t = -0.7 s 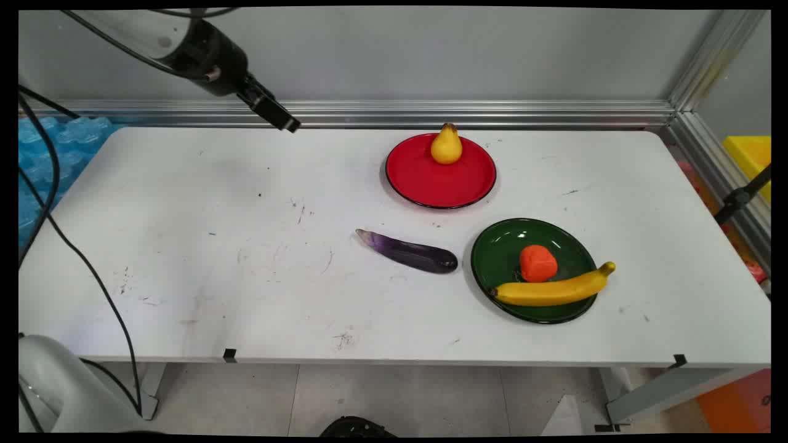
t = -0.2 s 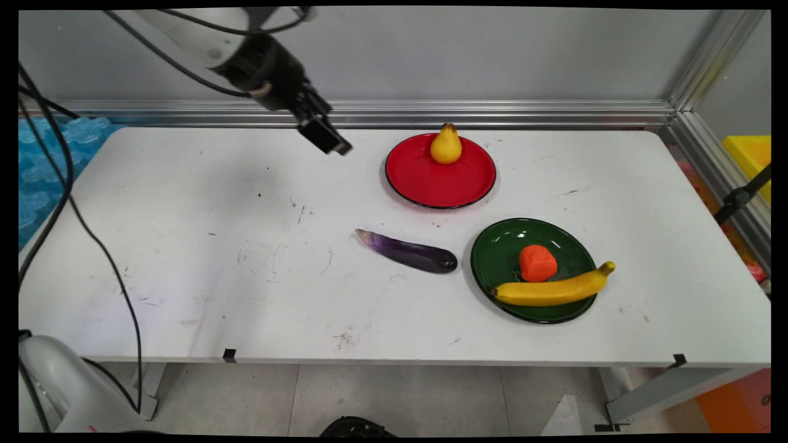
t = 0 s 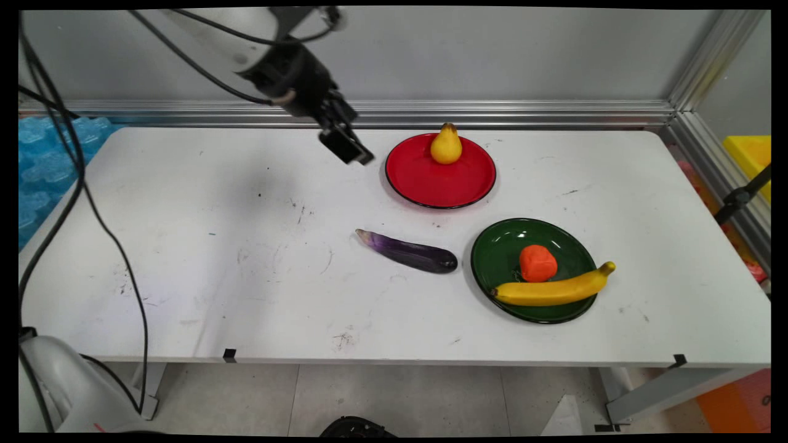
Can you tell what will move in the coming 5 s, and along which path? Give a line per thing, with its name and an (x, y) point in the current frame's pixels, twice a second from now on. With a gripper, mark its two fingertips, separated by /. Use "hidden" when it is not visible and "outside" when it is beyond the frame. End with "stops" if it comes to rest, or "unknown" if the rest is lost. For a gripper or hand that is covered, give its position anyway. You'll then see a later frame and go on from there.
orange toy fruit: (538, 263) (538, 263) (538, 263) (538, 263) (538, 263) (538, 263) (538, 263) (541, 262) (538, 247) (526, 226) (463, 223)
black robot gripper: (362, 164)/(372, 156) (413, 186)/(422, 179) (464, 209)/(472, 202) (500, 230)/(508, 223) (521, 250)/(527, 241) (532, 267)/(535, 254) (538, 274)/(538, 257) (543, 272)/(543, 256) (538, 257)/(542, 241) (524, 237)/(533, 221) (461, 236)/(472, 220)

